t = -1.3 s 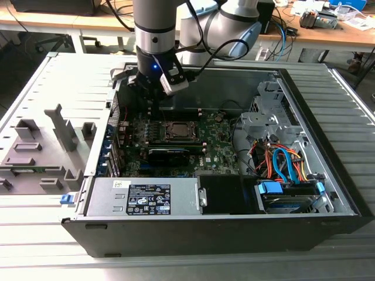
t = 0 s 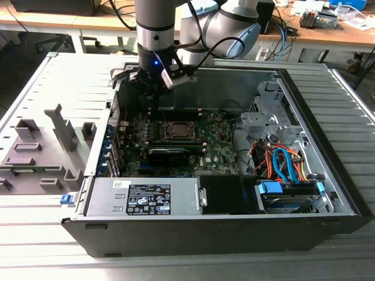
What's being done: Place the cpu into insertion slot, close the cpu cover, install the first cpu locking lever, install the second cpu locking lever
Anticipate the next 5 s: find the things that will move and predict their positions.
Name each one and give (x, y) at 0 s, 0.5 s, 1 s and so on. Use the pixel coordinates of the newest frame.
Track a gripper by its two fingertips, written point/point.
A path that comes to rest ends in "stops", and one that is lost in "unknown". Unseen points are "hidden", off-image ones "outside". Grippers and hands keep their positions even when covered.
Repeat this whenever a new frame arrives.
metal cpu locking lever: (163, 115) (163, 114) (164, 114) (165, 114) (165, 114) (166, 114) (169, 114) (175, 115) stops
gripper: (156, 105)/(156, 105) (157, 105)/(157, 105) (158, 105)/(158, 105) (159, 105)/(159, 105) (160, 105)/(159, 105) (162, 105)/(162, 105) (162, 105)/(162, 105) (164, 105)/(164, 105) (168, 106)/(168, 106) stops

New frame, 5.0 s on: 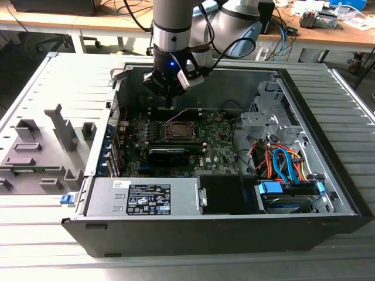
gripper: (168, 106)/(168, 106) (170, 107)/(170, 107) (170, 108)/(170, 108) (171, 108)/(171, 108) (171, 108)/(171, 108) (173, 108)/(172, 108) (173, 108)/(173, 108) stops

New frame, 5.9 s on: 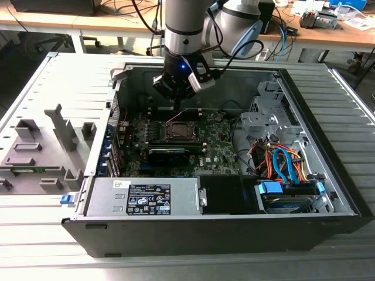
gripper: (177, 109)/(177, 109) (177, 109)/(177, 109) (178, 110)/(178, 110) (178, 110)/(178, 110) (178, 110)/(178, 110) (178, 111)/(178, 111) (179, 112)/(178, 112) (180, 113)/(179, 113) (180, 115)/(180, 115) stops

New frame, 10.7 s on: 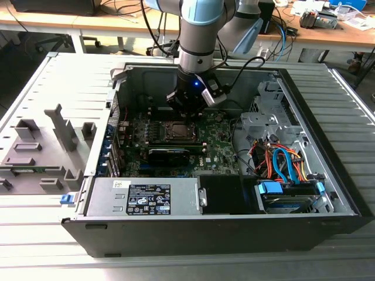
metal cpu locking lever: (179, 122) (179, 121) (179, 120) (179, 119) (177, 116) (176, 115) (175, 115) stops
gripper: (187, 123)/(187, 123) (187, 121)/(187, 121) (187, 118)/(187, 118) (187, 117)/(187, 117) (184, 114)/(184, 114) (183, 114)/(183, 114) (183, 112)/(183, 112) (181, 109)/(181, 109) (179, 109)/(178, 109) (179, 108)/(178, 108) (180, 104)/(180, 104)

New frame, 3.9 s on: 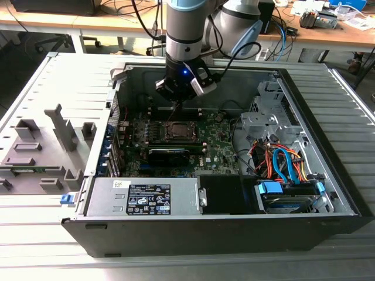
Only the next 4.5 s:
gripper: (179, 109)/(179, 109) (178, 109)/(178, 109) (180, 105)/(179, 105) (180, 99)/(180, 99) (180, 97)/(180, 97) (178, 98)/(177, 98) (176, 100)/(176, 100) (176, 103)/(176, 103) (176, 105)/(176, 105) (176, 107)/(176, 107)

